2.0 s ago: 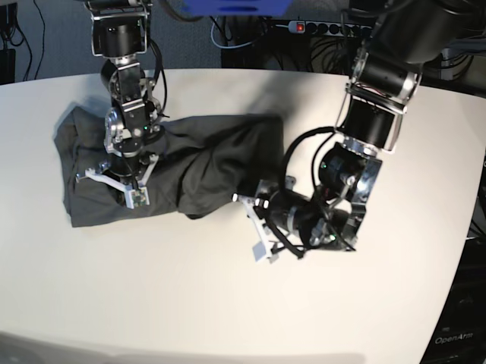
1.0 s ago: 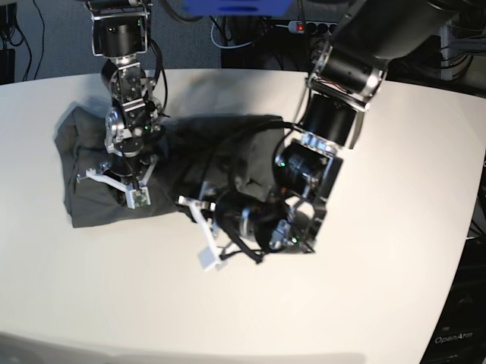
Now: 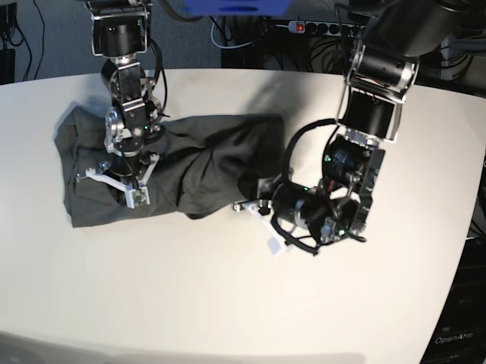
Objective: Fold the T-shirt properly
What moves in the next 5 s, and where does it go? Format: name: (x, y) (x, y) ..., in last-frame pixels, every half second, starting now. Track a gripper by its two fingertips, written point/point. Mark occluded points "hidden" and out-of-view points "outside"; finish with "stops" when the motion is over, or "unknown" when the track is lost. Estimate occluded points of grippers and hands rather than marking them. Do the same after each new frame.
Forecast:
right gripper: (241, 180)/(240, 189) (257, 185)/(255, 193) (264, 185)/(263, 193) (254, 174)/(253, 180) (214, 167)/(213, 172) (198, 173)/(196, 179) (180, 192)/(180, 198) (225, 189)/(225, 196) (217, 182)/(217, 188) (226, 165)/(225, 171) (257, 165)/(255, 171)

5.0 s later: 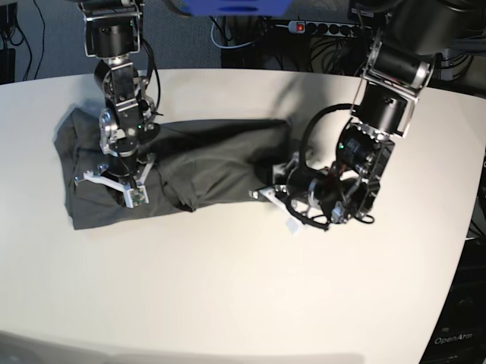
dark gray T-shirt: (163, 166) (164, 166) (167, 159) (166, 157) stops
left gripper: (120, 205)/(125, 206) (119, 205)/(124, 206) (78, 176)/(84, 177) (43, 198)/(55, 199) (12, 217)/(27, 220) (3, 225)/(10, 229) (13, 221)/(26, 224) (8, 217)/(21, 220) (21, 216)/(34, 220) (39, 218)/(54, 221) (41, 227)/(56, 230)

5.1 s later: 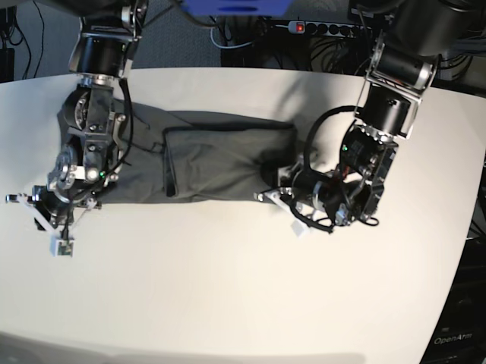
left gripper: (40, 229)/(56, 232) (20, 231)/(31, 238) (21, 234)/(34, 241) (53, 239)/(66, 240) (57, 247)/(69, 250) (49, 248)/(62, 251) (13, 245)/(24, 249) (38, 217)/(46, 223) (67, 187)/(71, 193) (61, 187)/(64, 193) (52, 185)/(56, 192)

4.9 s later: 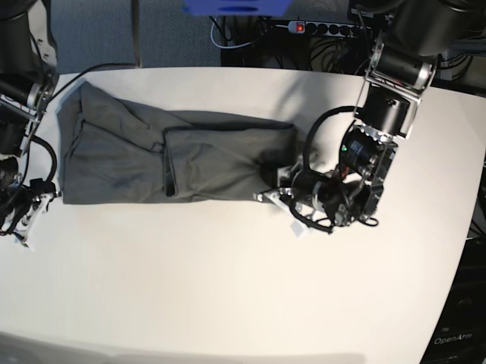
left gripper: (50, 184)/(55, 190) (58, 191)/(61, 200) (59, 189)/(61, 197) (69, 194)/(70, 202) (78, 200)/(78, 208) (67, 186)/(66, 193) (70, 176)/(69, 183) (80, 181)/(79, 188) (84, 175)/(82, 182) (84, 167)/(82, 173) (89, 176)/(88, 182)

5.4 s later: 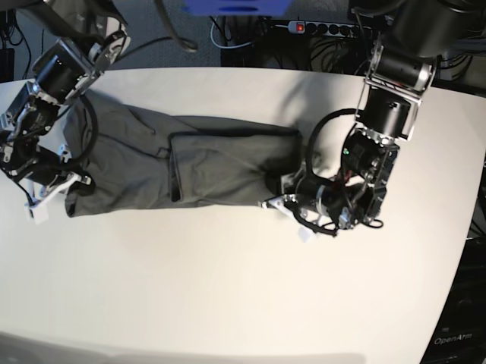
dark gray T-shirt: (171, 160) (178, 161) (186, 162) (199, 165) (203, 167) (206, 169) (211, 169) (216, 169) (219, 170) (220, 172) (216, 175)
left gripper: (93, 184)/(92, 189) (118, 182)/(117, 187) (144, 179)/(142, 184) (185, 188)/(183, 193) (189, 200)/(187, 206) (195, 213)/(193, 218) (209, 202)/(208, 208) (231, 193)/(230, 199) (252, 188)/(251, 193) (253, 193)/(251, 197) (245, 198)/(243, 202)

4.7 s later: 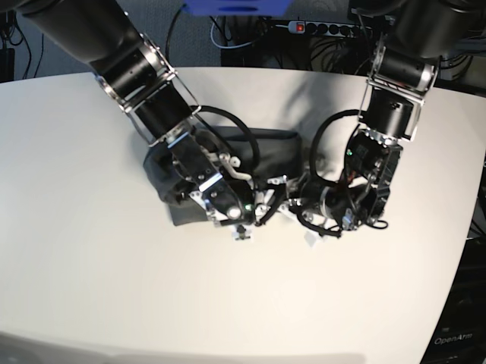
dark gray T-shirt: (220, 173) (215, 176) (215, 178) (217, 179) (222, 183) (227, 185) (234, 182) stops
left gripper: (254, 194)/(251, 199) (244, 200)/(241, 204) (248, 206)/(245, 210) (252, 204)/(249, 209) (262, 213)/(259, 217) (272, 218)/(269, 223) (282, 219)/(279, 223) (287, 210)/(281, 216) (282, 195)/(273, 203) (284, 186)/(273, 195) (287, 179)/(275, 190)
right gripper: (271, 179)/(270, 185) (276, 181)/(274, 188) (290, 182)/(289, 191) (294, 181)/(294, 190) (287, 186)/(286, 194) (284, 189)/(283, 197) (293, 188)/(293, 195) (312, 200)/(312, 208) (321, 212)/(322, 219) (338, 218)/(338, 224) (355, 224)/(356, 230)

